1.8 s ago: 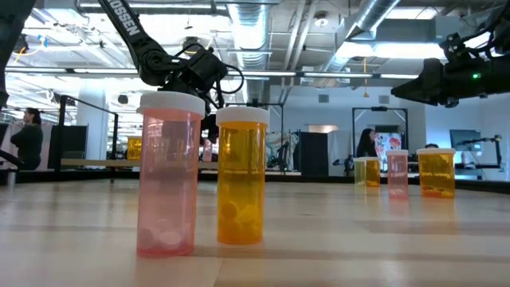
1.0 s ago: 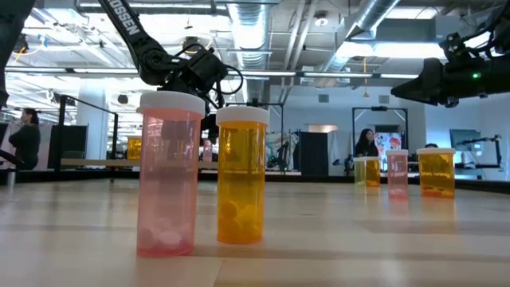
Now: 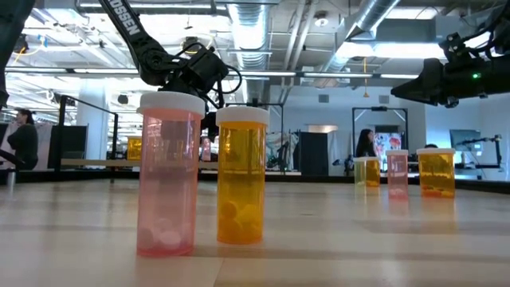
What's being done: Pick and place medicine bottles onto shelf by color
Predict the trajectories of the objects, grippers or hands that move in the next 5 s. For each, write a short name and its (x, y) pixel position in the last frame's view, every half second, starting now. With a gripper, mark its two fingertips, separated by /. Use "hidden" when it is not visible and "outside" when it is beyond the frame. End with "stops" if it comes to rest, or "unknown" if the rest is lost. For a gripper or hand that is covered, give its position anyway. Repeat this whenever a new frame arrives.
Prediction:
robot's left gripper: (204, 144)/(213, 143) (205, 145)/(215, 144) (206, 146)/(216, 145) (204, 146)/(218, 146) (210, 118)/(225, 117) (215, 93)/(225, 86) (223, 89)/(227, 78) (223, 78)/(224, 63) (227, 59)/(229, 44) (230, 56)/(234, 45) (229, 68)/(234, 59)
robot's right gripper: (391, 93)/(396, 96) (391, 93)/(396, 96) (391, 93)/(396, 96) (391, 93)/(396, 96) (391, 93)/(396, 96) (392, 93)/(396, 96) (391, 93)/(396, 96) (391, 93)/(396, 96) (392, 86)/(396, 96) (392, 72)/(394, 83) (390, 53)/(392, 63)

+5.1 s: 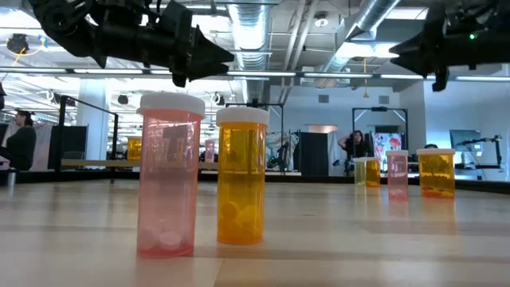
robot's left gripper: (229, 68)/(234, 59) (226, 66)/(232, 57) (226, 67)/(231, 56) (226, 69)/(231, 58) (226, 72)/(231, 62) (226, 74)/(230, 64) (226, 75)/(230, 64) (226, 75)/(230, 64) (226, 77)/(230, 66) stops
robot's right gripper: (386, 50)/(389, 59) (371, 77)/(385, 87) (363, 111)/(383, 119) (359, 146)/(380, 152) (351, 153)/(372, 158) (347, 149)/(367, 155) (351, 151)/(372, 156) (351, 153)/(372, 158) (352, 154)/(373, 157) (354, 156)/(374, 159) (355, 158)/(375, 161)

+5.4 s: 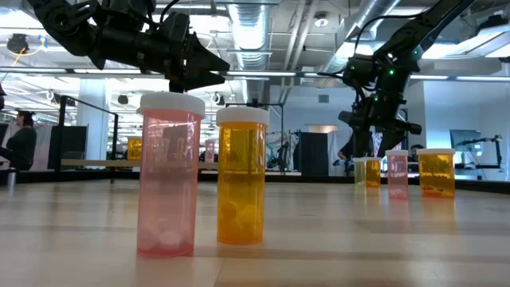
amber pill bottle: (372, 172) (374, 172) (374, 172) (372, 172) (370, 172) (366, 172) (357, 163) (333, 138) (307, 133) (287, 149) (267, 164)
pale green pill bottle: (360, 172) (360, 172) (360, 172) (340, 178) (328, 181) stops
robot's left gripper: (225, 80)/(229, 69) (225, 80)/(229, 68) (226, 80)/(229, 68) (226, 80)/(229, 68) (225, 80)/(229, 69) (225, 80)/(229, 69) (225, 81)/(229, 69) (224, 85)/(228, 74) (220, 98)/(224, 85) (221, 89)/(221, 71) (216, 85)/(214, 64)
robot's right gripper: (356, 158)/(377, 161) (358, 159)/(379, 162) (358, 161)/(379, 163) (356, 188)/(376, 188) (351, 175)/(371, 176) (350, 175)/(369, 177) (348, 169)/(365, 171) (328, 136)/(342, 140) (280, 106)/(295, 119) (260, 145)/(275, 155) (249, 168)/(261, 171)

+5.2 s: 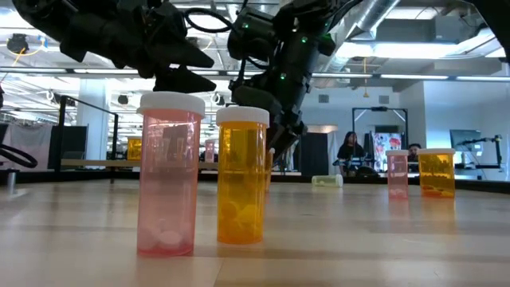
pale green pill bottle: (328, 181) (328, 181) (328, 181) (328, 181) (328, 181) (328, 181) (337, 172) (347, 163) (359, 156) (383, 157) (406, 158)
robot's left gripper: (215, 87)/(213, 67) (215, 89)/(214, 70) (214, 94)/(214, 76) (214, 94)/(215, 77) (214, 94)/(215, 77) (214, 95)/(215, 78) (214, 96)/(216, 80) (214, 97)/(215, 82) (212, 100)/(213, 86) (210, 104)/(211, 91) (210, 104)/(211, 92)
robot's right gripper: (251, 169)/(263, 171) (250, 169)/(265, 172) (266, 117)/(278, 125) (330, 156)/(341, 150) (328, 168)/(342, 167) (329, 193)/(342, 191) (331, 189)/(343, 187) (350, 187)/(356, 185) (390, 146)/(394, 145) (415, 148)/(419, 146) (431, 151)/(440, 149)

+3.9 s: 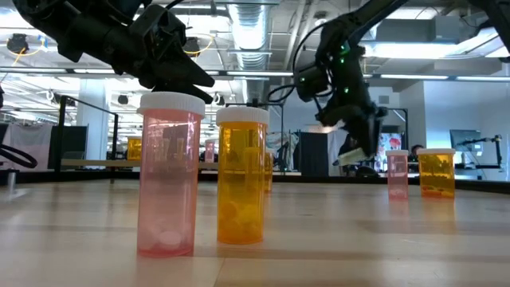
pale green pill bottle: (355, 156) (378, 157) (401, 158) (425, 159) (436, 163) (431, 166) (444, 166) (433, 166) (391, 145) (336, 101) (289, 48)
robot's left gripper: (212, 100)/(213, 85) (212, 102)/(212, 88) (210, 104)/(211, 92) (208, 108)/(209, 97) (207, 110)/(208, 102) (207, 111)/(208, 103) (205, 113)/(206, 105) (205, 113)/(206, 105) (209, 109)/(211, 102) (229, 58)/(225, 48) (234, 12)/outside
robot's right gripper: (376, 156)/(381, 155) (409, 145)/(412, 143) (429, 150)/(436, 149) (436, 148)/(449, 147) (447, 153)/(460, 151) (445, 155)/(458, 154) (456, 161)/(469, 158) (445, 163)/(457, 162) (412, 142)/(421, 143) (334, 108)/(339, 112) (289, 61)/(290, 68)

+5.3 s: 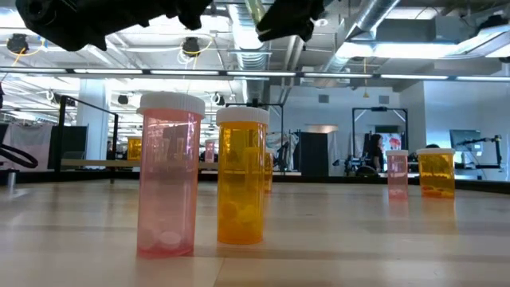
pale green pill bottle: (256, 11) (250, 4) hidden hidden hidden hidden (247, 0) (247, 0) (248, 1) (250, 20) (243, 56)
robot's left gripper: outside outside outside outside outside outside outside outside outside (264, 5)/(265, 6) (261, 47)/(259, 57)
robot's right gripper: (259, 29)/(260, 38) (252, 14)/(252, 24) (245, 3)/(246, 13) outside/(241, 3) outside/(241, 1) outside/(243, 3) outside/(246, 9) outside/(246, 10) (248, 1)/(249, 14) (289, 10)/(298, 37) (279, 12)/(297, 46)

